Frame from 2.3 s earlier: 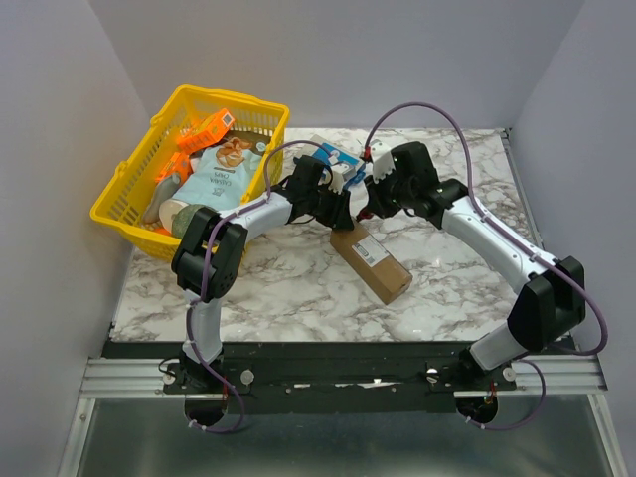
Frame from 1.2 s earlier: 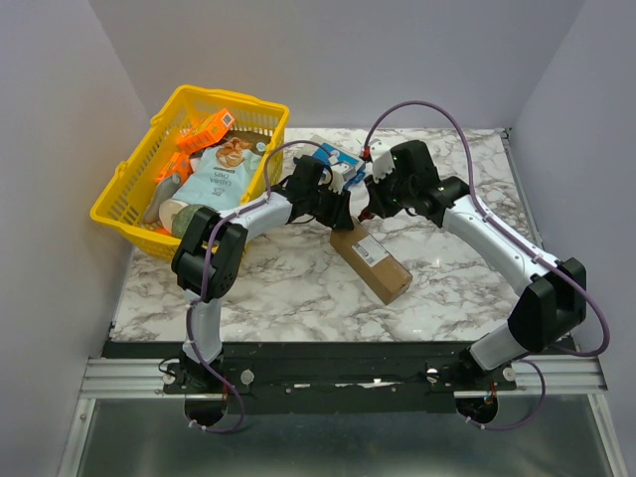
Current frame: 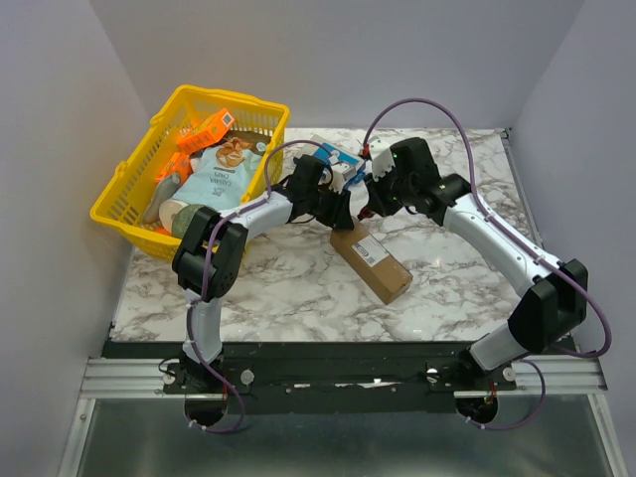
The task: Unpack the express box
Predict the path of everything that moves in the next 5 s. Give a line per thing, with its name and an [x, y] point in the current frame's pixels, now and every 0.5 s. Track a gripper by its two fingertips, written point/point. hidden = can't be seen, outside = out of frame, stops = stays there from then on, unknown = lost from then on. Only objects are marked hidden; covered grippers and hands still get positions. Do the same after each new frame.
red box cutter: [370, 210] [370, 210] [370, 211] [370, 213] [377, 219] [385, 227] [395, 241] [405, 253] [413, 262] [423, 274] [423, 252]
robot's right gripper: [369, 205]/[373, 202] [369, 206]/[372, 203] [368, 208]/[372, 205] [371, 209]/[375, 206] [375, 215]/[379, 212] [385, 228]/[389, 225] [394, 237]/[397, 234] [404, 253]/[408, 249] [413, 262]/[416, 258] [422, 275]/[426, 271] [431, 242]/[435, 239]

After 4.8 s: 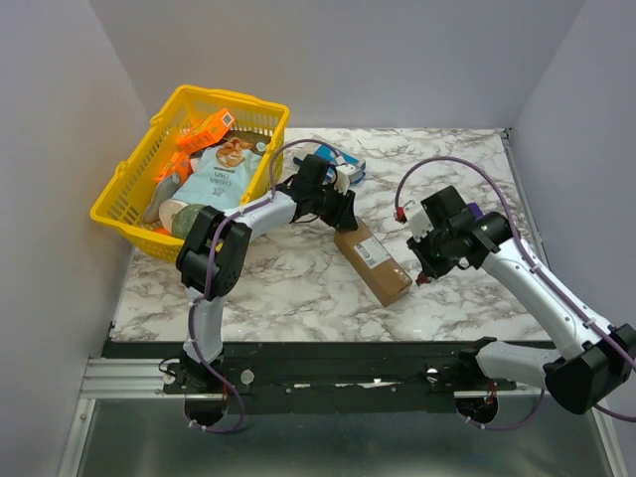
red box cutter: [426, 274] [417, 224] [414, 238] [405, 244] [399, 243] [393, 239] [390, 238] [391, 241] [395, 242] [399, 242] [399, 246]
robot's left gripper: [348, 224]/[354, 228] [342, 224]/[348, 228] [361, 244]/[363, 255] [366, 263]/[366, 268] stops
robot's right gripper: [428, 270]/[432, 267] [417, 218]/[421, 215] [418, 230]/[422, 227] [410, 243]/[414, 240] [401, 241]/[405, 237] [394, 235]/[397, 232] [391, 236]/[394, 232] [393, 239]/[396, 235] [399, 245]/[402, 242] stops

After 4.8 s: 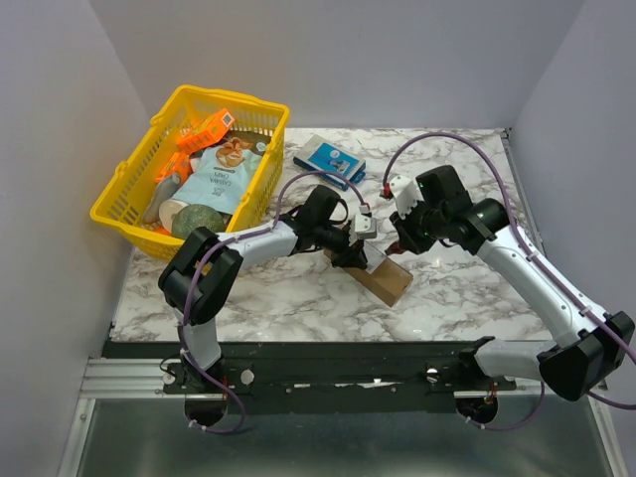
brown cardboard box: [370, 268] [370, 268] [370, 268] [374, 268] [370, 267] [364, 264] [368, 264] [371, 261] [374, 258] [372, 255] [359, 252]
robot's left gripper: [367, 263]/[367, 267] [368, 263]/[368, 267] [369, 263]/[369, 267] [371, 263]/[371, 263] [370, 255]/[371, 258] [368, 256]/[368, 257] [371, 253]/[371, 253] [374, 249]/[374, 249] [375, 244]/[375, 244] [375, 242]/[375, 242] [348, 235]/[348, 235]
robot's right gripper: [401, 244]/[404, 240] [400, 245]/[403, 241] [406, 250]/[409, 246] [410, 255]/[413, 251] [393, 235]/[396, 231] [392, 236]/[394, 232] [401, 241]/[404, 237] [408, 244]/[411, 240] [416, 251]/[419, 247] [414, 250]/[418, 247] [402, 230]/[405, 226]

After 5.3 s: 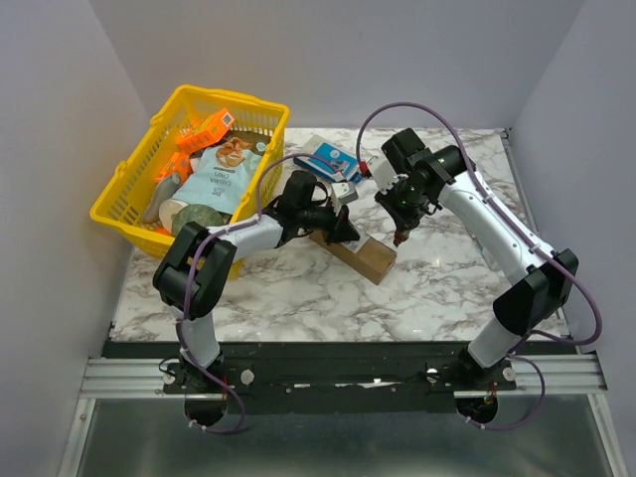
red box cutter: [401, 233] [395, 232] [389, 232] [395, 236] [405, 248] [388, 212] [400, 225] [380, 262] [390, 238] [362, 223] [347, 236]
robot's left gripper: [360, 236]/[360, 236] [369, 245]/[369, 245] [369, 245]/[369, 245] [369, 244]/[369, 244] [373, 242]/[373, 242] [372, 242]/[372, 242] [345, 219]/[345, 219] [319, 220]/[319, 220] [323, 224]/[324, 224] [334, 223]/[334, 224] [336, 239]/[336, 239]
robot's right gripper: [402, 227]/[405, 224] [393, 225]/[396, 222] [389, 228]/[392, 224] [395, 233]/[398, 229] [406, 246]/[409, 241] [382, 199]/[385, 195] [404, 220]/[407, 216] [365, 264]/[367, 260] [393, 247]/[395, 241] [366, 222]/[367, 216] [349, 235]/[348, 229]

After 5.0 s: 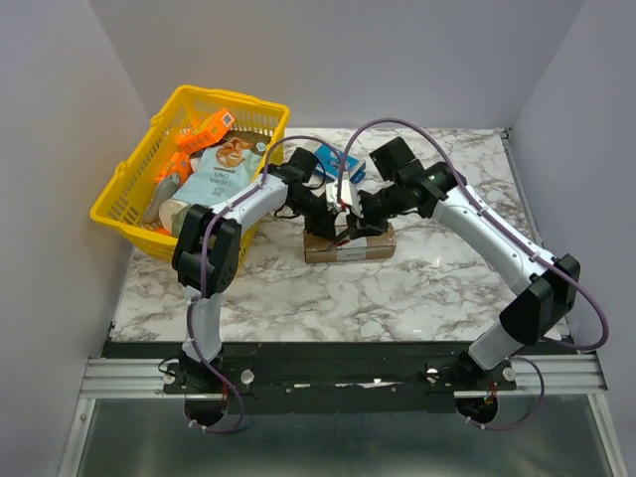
brown cardboard box: [349, 243] [349, 243] [349, 243] [349, 243] [350, 243] [351, 243] [355, 241] [353, 240] [349, 238] [356, 238] [361, 237]
robot's left gripper: [336, 239]/[336, 239] [337, 238]/[337, 239] [337, 238]/[337, 239] [337, 238]/[337, 239] [337, 238]/[337, 239] [337, 239]/[337, 239] [343, 237]/[343, 237] [344, 232]/[344, 235] [336, 224]/[336, 225] [344, 227]/[344, 227] [348, 226]/[348, 228]
robot's right gripper: [349, 235]/[348, 229] [350, 231]/[349, 226] [349, 231]/[348, 226] [349, 232]/[348, 228] [351, 235]/[350, 230] [351, 234]/[350, 229] [356, 233]/[355, 228] [351, 230]/[351, 225] [340, 226]/[340, 221] [351, 229]/[351, 224] [358, 230]/[358, 225]

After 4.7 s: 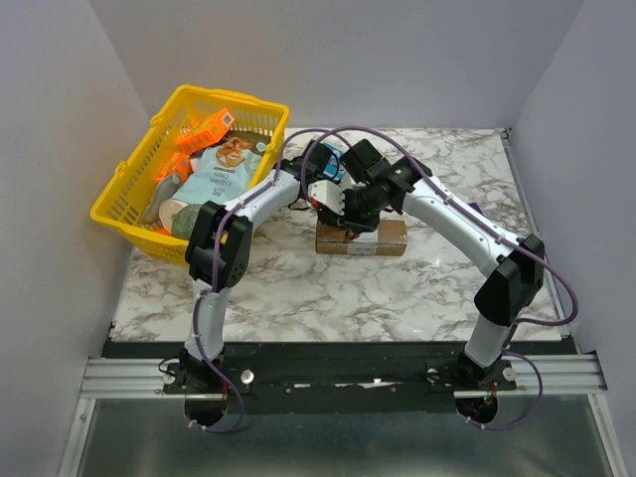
brown cardboard box: [361, 237] [362, 236] [354, 240] [347, 244] [346, 243] [347, 242] [352, 238] [352, 238] [354, 237] [356, 235] [356, 231]
red box cutter: [353, 232] [354, 231] [347, 235] [339, 239] [338, 236] [339, 232] [345, 228] [356, 232] [365, 236] [381, 239] [401, 252]
robot's left gripper: [347, 228]/[347, 228] [344, 220]/[346, 224] [316, 207]/[322, 211] [322, 214]/[323, 215] [323, 226]/[323, 226] [329, 232]/[329, 232] [332, 229]/[332, 229] [333, 226]/[333, 226] [332, 226]/[332, 226] [336, 224]/[336, 224] [337, 220]/[337, 220]
robot's right gripper: [356, 229]/[356, 224] [356, 229]/[356, 225] [327, 228]/[328, 223] [333, 233]/[334, 228] [339, 232]/[340, 228] [339, 231]/[340, 226] [349, 223]/[350, 218] [356, 229]/[357, 224] [369, 234]/[370, 230] [384, 237]/[385, 232] [403, 252]/[404, 247]

